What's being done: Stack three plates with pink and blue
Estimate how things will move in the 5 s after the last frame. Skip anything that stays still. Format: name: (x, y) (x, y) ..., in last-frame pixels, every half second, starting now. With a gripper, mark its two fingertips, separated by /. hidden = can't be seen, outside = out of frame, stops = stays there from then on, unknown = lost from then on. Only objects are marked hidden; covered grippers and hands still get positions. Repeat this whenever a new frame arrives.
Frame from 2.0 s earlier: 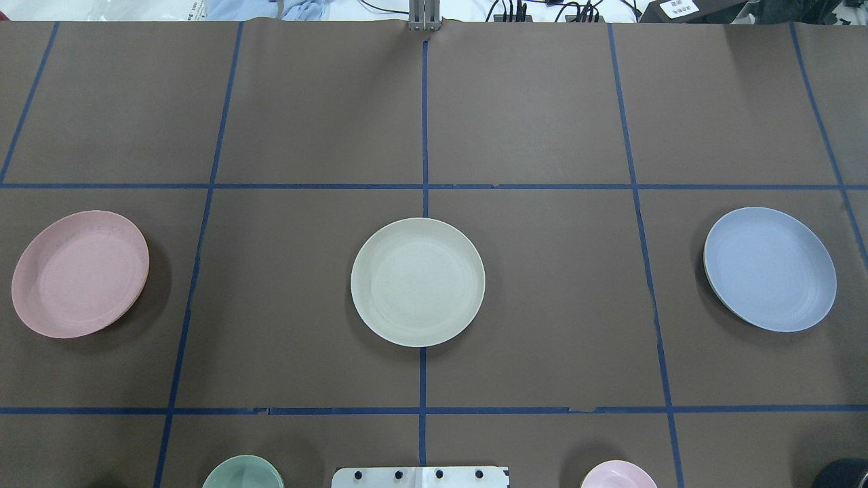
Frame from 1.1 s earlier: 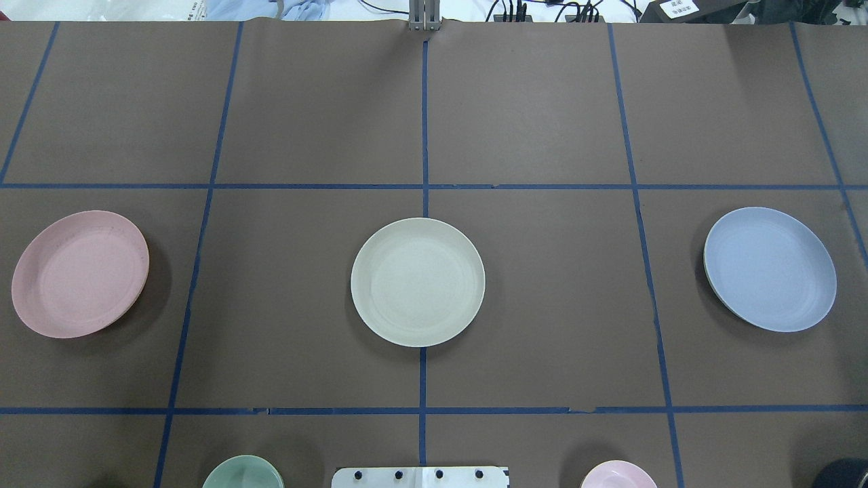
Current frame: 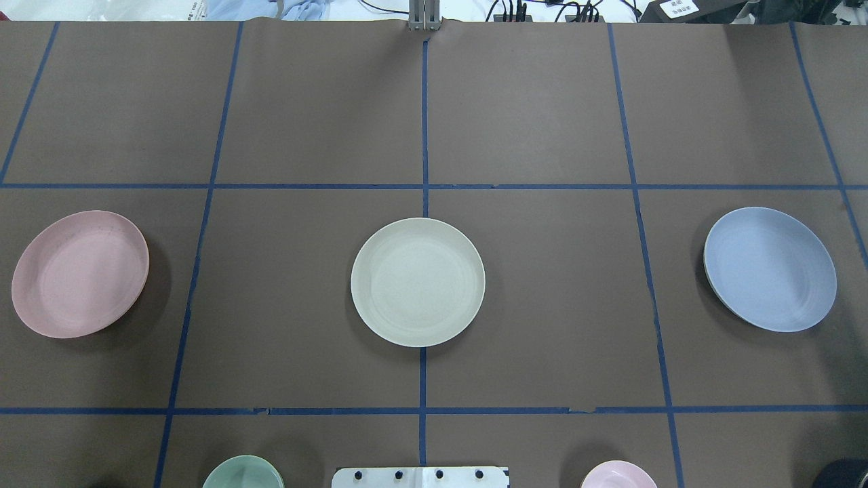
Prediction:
pink plate: (80, 274) (80, 274) (80, 274) (80, 274) (84, 275) (90, 276) (101, 277) (153, 242) (268, 203) (379, 230) (419, 262)
robot's left gripper: outside outside outside/(34, 249) (22, 251)/(47, 257) (35, 254)/(40, 256) (36, 255)/(39, 256) (54, 257)/(56, 258) (87, 219)/(88, 220) (205, 180)/(207, 181) (333, 227)/(335, 227) (356, 250)/(358, 250)

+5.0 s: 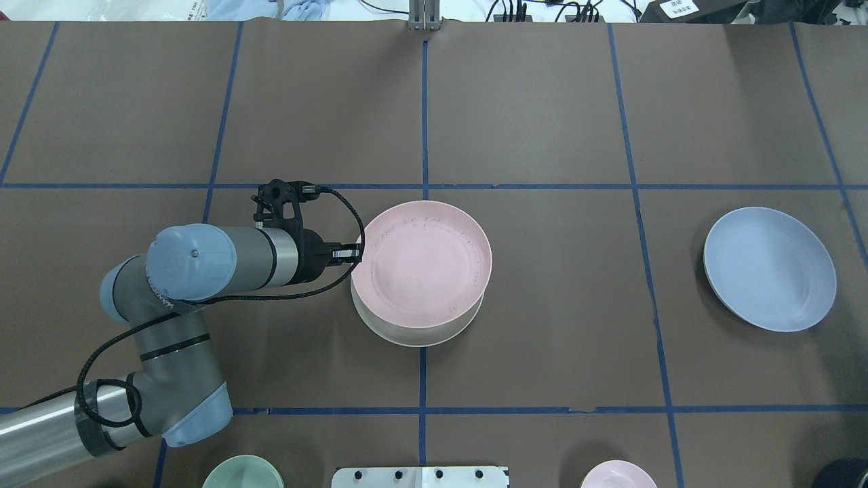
blue plate: (770, 268) (770, 268) (770, 268) (770, 268) (770, 268) (770, 268) (770, 280) (733, 263) (649, 201) (547, 173) (453, 227)
robot's left gripper: (356, 252)/(359, 252) (339, 255)/(365, 255) (198, 197)/(241, 216) (77, 168)/(118, 199) (68, 166)/(109, 198) (68, 166)/(109, 197) (68, 166)/(109, 197) (58, 162)/(99, 192) outside outside outside
robot's right gripper: outside outside (837, 214)/outside (802, 255)/(847, 248) (810, 267)/(850, 261) (817, 270)/(833, 267) (819, 269)/(827, 268) (798, 250)/(800, 250) (716, 190)/(718, 190) (611, 170)/(613, 170) (523, 228)/(526, 228)

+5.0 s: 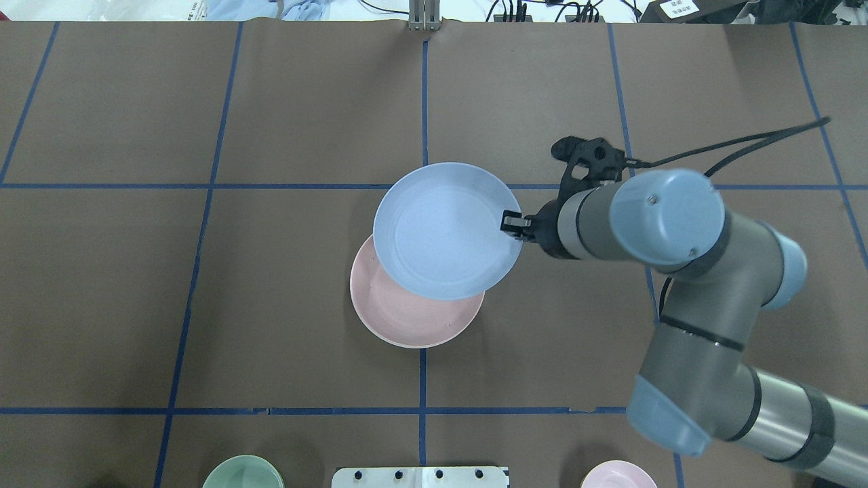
blue plate: (448, 230) (426, 266) (417, 275) stops
robot's right gripper: (520, 232)/(523, 233) (494, 276)/(496, 276) (480, 277)/(482, 277) (469, 264)/(502, 269) (533, 188)/(587, 191) (715, 122)/(767, 113) outside outside outside outside outside

